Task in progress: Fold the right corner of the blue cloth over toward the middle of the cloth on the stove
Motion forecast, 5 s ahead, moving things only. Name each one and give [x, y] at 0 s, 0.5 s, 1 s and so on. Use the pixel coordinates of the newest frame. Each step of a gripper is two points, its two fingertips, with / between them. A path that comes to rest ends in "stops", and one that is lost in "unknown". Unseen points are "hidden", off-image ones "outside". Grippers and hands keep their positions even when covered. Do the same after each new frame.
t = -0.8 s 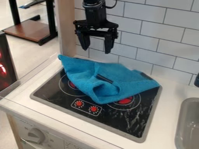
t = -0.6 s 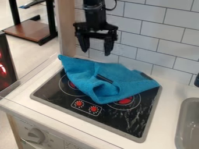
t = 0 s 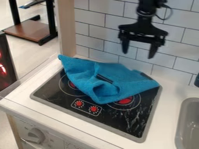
blue cloth: [106, 80] [106, 80] [106, 80] [106, 80] [107, 80] [111, 80] [111, 80] [111, 78] [111, 75] [107, 86] [105, 88]
black robot gripper: [125, 54]/[150, 58] [140, 63]/[165, 67] [144, 72]/[168, 75] [147, 80]/[169, 84] [150, 83]/[165, 86] [155, 83]/[161, 85] [155, 82]/[160, 82] [146, 68]/[152, 69] [137, 54]/[143, 55] [126, 82]/[132, 83] [102, 92]/[109, 93]

